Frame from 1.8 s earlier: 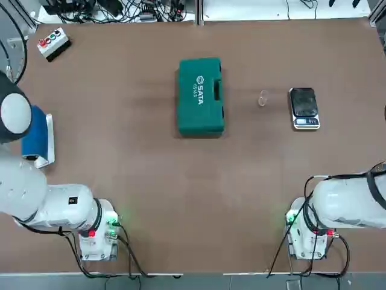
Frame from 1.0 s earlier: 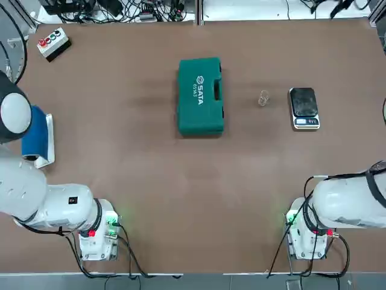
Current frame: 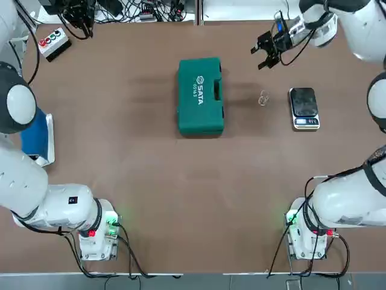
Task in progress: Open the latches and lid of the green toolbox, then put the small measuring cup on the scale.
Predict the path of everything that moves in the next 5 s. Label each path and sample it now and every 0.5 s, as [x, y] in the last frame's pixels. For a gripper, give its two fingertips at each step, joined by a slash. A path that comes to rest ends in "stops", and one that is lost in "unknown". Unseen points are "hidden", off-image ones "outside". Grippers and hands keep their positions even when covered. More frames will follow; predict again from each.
left gripper: [92, 37]/[93, 27] [107, 53]/[109, 41] [118, 60]/[118, 48] [129, 67]/[129, 56] [135, 73]/[135, 62] stops
right gripper: [252, 53]/[259, 68] [237, 72]/[242, 85] [225, 81]/[230, 93] [222, 82]/[227, 94] [219, 83]/[223, 95] [217, 84]/[221, 94] [217, 84]/[220, 92] [216, 83]/[218, 89] [215, 82]/[217, 86] [212, 77]/[213, 81] [207, 73]/[208, 78]

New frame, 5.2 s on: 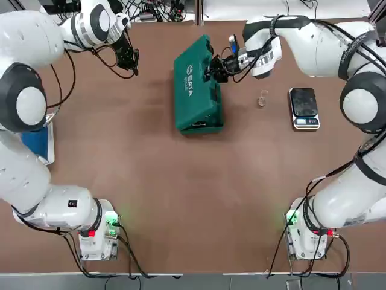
green toolbox: [198, 89] [197, 87] [196, 86] [194, 86] [184, 89] [182, 89] [181, 90] [179, 91] [178, 92] stops
left gripper: [137, 75]/[138, 64] [148, 79]/[148, 68] [148, 77]/[148, 68] [147, 79]/[145, 69] [148, 78]/[146, 69] [148, 78]/[146, 69] [146, 78]/[144, 69] [143, 78]/[141, 70] [140, 78]/[139, 70] [138, 79]/[137, 71] [136, 81]/[135, 72]
right gripper: [204, 72]/[206, 76] [197, 68]/[198, 72] [189, 63]/[191, 67] [180, 62]/[182, 69] [175, 61]/[178, 70] [171, 55]/[178, 69] [201, 46]/[212, 57] [239, 36]/[254, 42] [278, 26]/[296, 28] [288, 22]/[309, 23] [292, 20]/[314, 20]

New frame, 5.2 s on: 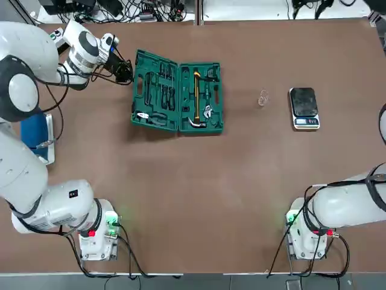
small clear measuring cup: [263, 98] [263, 98] [263, 98] [263, 98] [263, 98] [263, 98] [263, 98] [263, 98] [264, 97] [264, 96] [271, 93]
left gripper: [135, 81]/[134, 72] [135, 84]/[134, 75] [136, 88]/[134, 79] [136, 90]/[135, 82] [136, 90]/[135, 82] [136, 85]/[134, 76] [116, 61]/[114, 51] [96, 41]/[95, 30] [81, 30]/[81, 20] [65, 19]/[67, 10] [60, 15]/[63, 7]
right gripper: [294, 19]/[316, 19] [271, 49]/[290, 49] [259, 75]/[277, 74] [255, 86]/[270, 86] [252, 92]/[267, 92] [252, 95]/[265, 95] [253, 96]/[264, 96] [255, 96]/[263, 97] [257, 96]/[263, 96] [259, 95]/[263, 95] [267, 91]/[270, 92]

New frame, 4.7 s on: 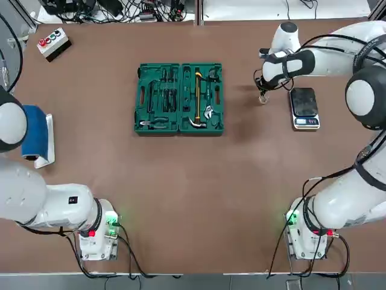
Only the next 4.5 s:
small clear measuring cup: [264, 96] [276, 91] [288, 85] [295, 90] [302, 94] [306, 97] stops
left gripper: [59, 14]/[62, 6] [61, 16]/[63, 7] [63, 17]/[65, 8] [64, 17]/[66, 9] stops
right gripper: [260, 94]/[263, 95] [272, 89]/[275, 89] [284, 83]/[287, 84] [291, 88]/[294, 88] [298, 92]/[301, 92] [302, 94]/[306, 95] [302, 95]/[306, 95] [301, 95]/[307, 96] [303, 90]/[311, 91] [310, 79]/[319, 77]

